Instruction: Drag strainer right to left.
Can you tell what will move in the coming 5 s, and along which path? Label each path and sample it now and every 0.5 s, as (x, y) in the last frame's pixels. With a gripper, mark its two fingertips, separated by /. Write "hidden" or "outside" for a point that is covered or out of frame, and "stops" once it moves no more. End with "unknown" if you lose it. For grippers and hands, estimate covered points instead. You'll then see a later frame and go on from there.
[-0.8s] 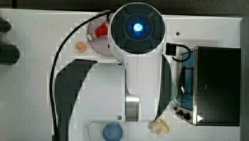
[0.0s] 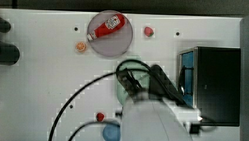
green oval strainer: (133, 83) (133, 83) (133, 83) (128, 83) (126, 82) (122, 83) (115, 84) (105, 86) (94, 88) (86, 86) (75, 85)
gripper: (146, 101)/(129, 76) (136, 99)/(128, 82) (128, 94)/(126, 78) (122, 88)/(121, 73) (115, 91)/(113, 75) (111, 93)/(109, 78) (104, 93)/(104, 78) (93, 97)/(93, 81) (80, 94)/(80, 79) (72, 90)/(74, 75) (62, 90)/(63, 74)

